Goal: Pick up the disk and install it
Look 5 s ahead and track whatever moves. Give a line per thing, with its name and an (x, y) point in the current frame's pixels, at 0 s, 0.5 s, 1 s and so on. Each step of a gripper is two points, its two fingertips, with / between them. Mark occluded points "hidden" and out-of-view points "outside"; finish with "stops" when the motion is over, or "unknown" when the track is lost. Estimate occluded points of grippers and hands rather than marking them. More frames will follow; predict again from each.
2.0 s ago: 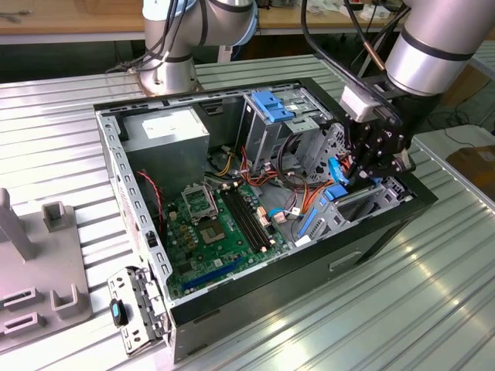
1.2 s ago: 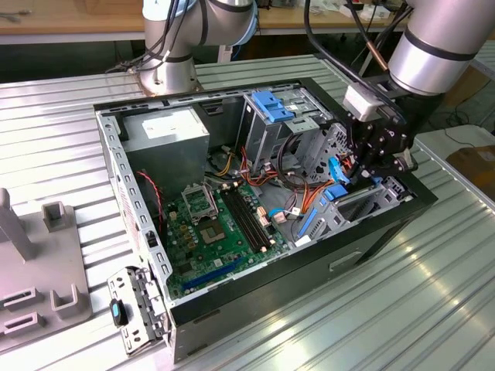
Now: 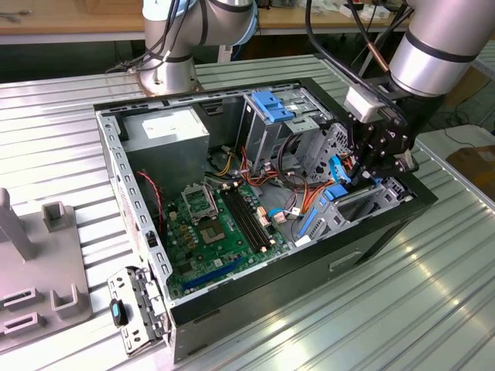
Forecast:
gripper: (358, 175)/(360, 178) (358, 176)/(360, 179) (355, 173)/(362, 182) (356, 171)/(364, 180) (362, 162)/(370, 171) (364, 159)/(372, 169) (364, 159)/(372, 168) (364, 159)/(372, 168) (365, 165)/(373, 174) (356, 165)/(364, 174) (356, 166)/(363, 174)

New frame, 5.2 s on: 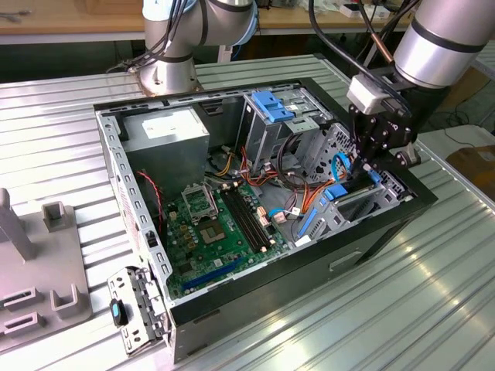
gripper: (358, 168)/(362, 172) (360, 170)/(360, 170) (356, 165)/(356, 166) (352, 161)/(353, 161) (349, 156)/(349, 157) (346, 151)/(352, 161) (350, 145)/(356, 156) (353, 147)/(359, 158) (356, 151)/(362, 161) (361, 155)/(367, 166) (364, 160)/(370, 171)

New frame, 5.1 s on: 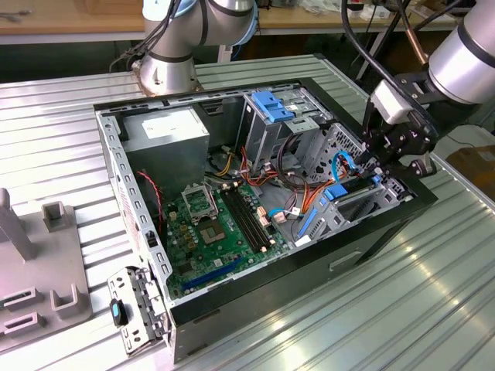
gripper: (364, 160)/(370, 171) (360, 160)/(366, 171) (356, 159)/(362, 170) (358, 163)/(359, 166) (357, 163)/(359, 166) (358, 167)/(360, 170) (358, 172)/(360, 175) stops

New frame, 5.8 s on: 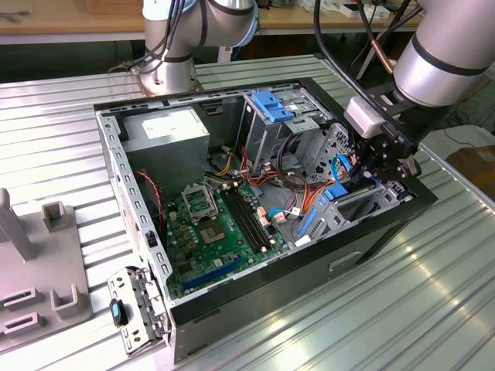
gripper: (358, 172)/(361, 175) (357, 173)/(360, 176) (357, 173)/(359, 176) (356, 174)/(359, 177) (356, 174)/(358, 177) (356, 175)/(358, 178) (353, 171)/(361, 181) (359, 162)/(367, 172) (356, 156)/(364, 165) (349, 148)/(356, 158) (343, 143)/(351, 152)

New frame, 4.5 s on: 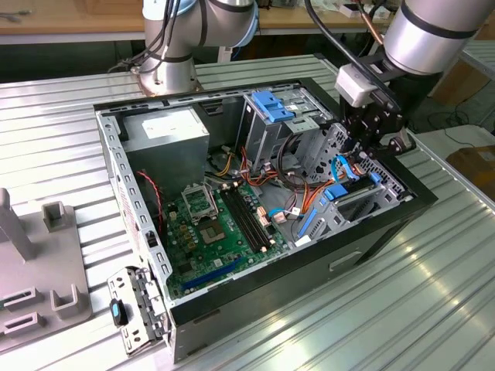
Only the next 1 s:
gripper: (349, 148)/(356, 158) (343, 143)/(351, 152) (338, 145)/(345, 154)

